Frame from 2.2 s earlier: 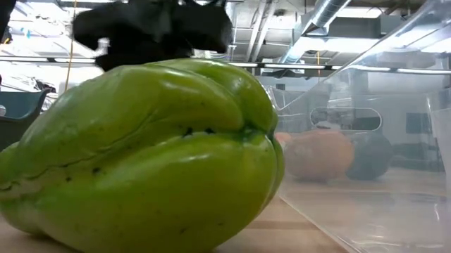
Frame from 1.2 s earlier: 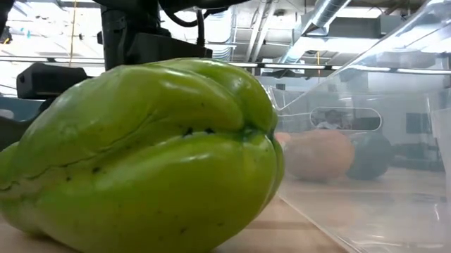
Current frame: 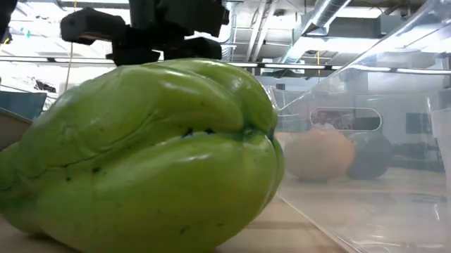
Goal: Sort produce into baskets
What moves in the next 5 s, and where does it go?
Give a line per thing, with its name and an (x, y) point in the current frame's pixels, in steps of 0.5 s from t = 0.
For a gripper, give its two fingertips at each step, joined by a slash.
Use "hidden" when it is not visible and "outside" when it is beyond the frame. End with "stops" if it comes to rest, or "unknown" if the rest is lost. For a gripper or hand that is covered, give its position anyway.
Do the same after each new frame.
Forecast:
robot's left gripper: (170, 115)/(152, 117) (162, 74)/(154, 75) (121, 73)/(120, 75) (89, 97)/(89, 101) (87, 107)/(87, 112) (116, 99)/(125, 92) (156, 73)/(164, 56) (161, 96)/(172, 81) (150, 155)/(163, 154) (155, 151)/(170, 154) (155, 164)/(171, 168)
robot's right gripper: outside outside outside outside outside outside outside outside/(440, 62) (418, 33)/(401, 68) stops

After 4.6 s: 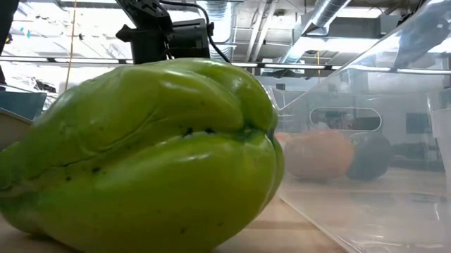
robot's left gripper: (156, 152)/(171, 154) (156, 164)/(171, 168) (158, 167)/(164, 168) (158, 149)/(163, 150) (172, 93)/(174, 93) (150, 81)/(151, 84) (106, 96)/(108, 99) (89, 104)/(91, 108) (96, 103)/(98, 108) (111, 83)/(116, 86) (129, 69)/(135, 70)
robot's right gripper: (415, 34)/(399, 69) (415, 34)/(399, 69) (415, 34)/(399, 69) (416, 34)/(400, 69) (416, 34)/(400, 69) (415, 34)/(399, 69) (389, 45)/(378, 71) (338, 73)/(340, 81) (316, 81)/(319, 82) (308, 96)/(317, 93) (311, 136)/(320, 129)

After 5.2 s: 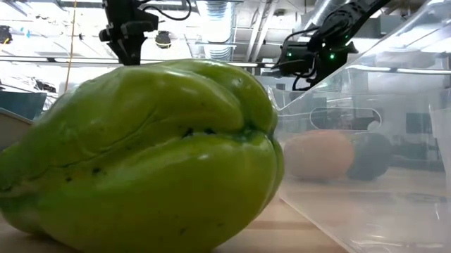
robot's left gripper: (131, 70)/(137, 71) (133, 70)/(139, 70) (134, 70)/(140, 70) (137, 69)/(143, 69) (141, 68)/(148, 68) (141, 68)/(148, 68) (143, 69)/(149, 68) (167, 55)/(172, 45) (164, 40)/(169, 24) (159, 33)/(167, 15) (158, 27)/outside
robot's right gripper: (314, 146)/(322, 138) (315, 154)/(324, 150) (320, 160)/(326, 157) (311, 123)/(317, 125) (269, 104)/(277, 107) (270, 116)/(279, 118) (269, 115)/(280, 118) (267, 91)/(277, 95) (272, 81)/(280, 87) (277, 60)/(278, 74) (297, 35)/(290, 58)

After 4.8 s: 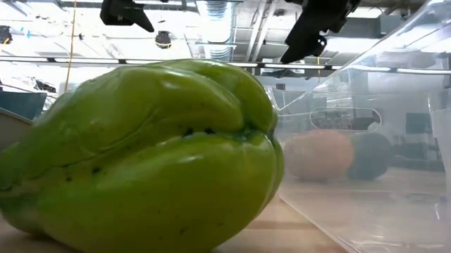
robot's left gripper: (154, 31)/(166, 5) (182, 30)/outside (200, 76)/(247, 9) (188, 128)/(239, 99) (188, 169)/(241, 150) (196, 179)/(229, 169) (212, 156)/(237, 146) (249, 86)/(266, 73) (263, 89)/(273, 84) (265, 84)/(272, 82) (262, 92)/(271, 91)
robot's right gripper: (288, 44)/(284, 63) (321, 15)/(305, 46) outside/(337, 25) outside/(351, 15) outside/(351, 15) outside/(351, 16) outside/(351, 18) outside outside (327, 21)/(325, 34) (316, 36)/(320, 46)

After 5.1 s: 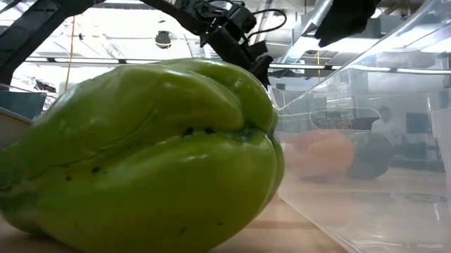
robot's left gripper: (261, 94)/(270, 93) (243, 68)/(248, 66) (226, 65)/(228, 61) (207, 62)/(207, 57) (196, 39)/(197, 33) (189, 33)/(189, 25) (190, 31)/(189, 24) (179, 21)/(178, 13) (148, 17)/(149, 10) (136, 44)/(137, 38) (140, 49)/(140, 43)
robot's right gripper: (315, 38)/(320, 47) (320, 74)/(316, 72) (325, 106)/(314, 98) (340, 131)/(324, 119) (352, 121)/(333, 110) (371, 130)/(344, 125) (375, 156)/(346, 146) (362, 143)/(344, 137) (287, 107)/(281, 102) (227, 85)/(232, 82) (213, 72)/(221, 74)

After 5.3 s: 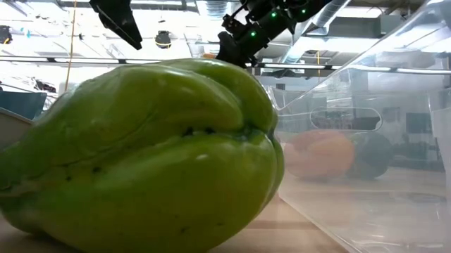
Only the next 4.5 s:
robot's left gripper: (141, 48)/(141, 43) (142, 48)/(142, 42) (157, 28)/(151, 11) (160, 32)/(150, 12) (152, 73)/(114, 46) (150, 108)/(89, 89) (137, 117)/(66, 96) (153, 95)/(87, 66) (155, 89)/(97, 59) (131, 123)/(62, 106)
robot's right gripper: (211, 68)/(220, 72) (209, 67)/(221, 72) (218, 46)/(230, 53) (225, 12)/(233, 27) (233, 1)/(234, 20) outside/(240, 11) outside/(247, 4) outside/(248, 3) outside outside

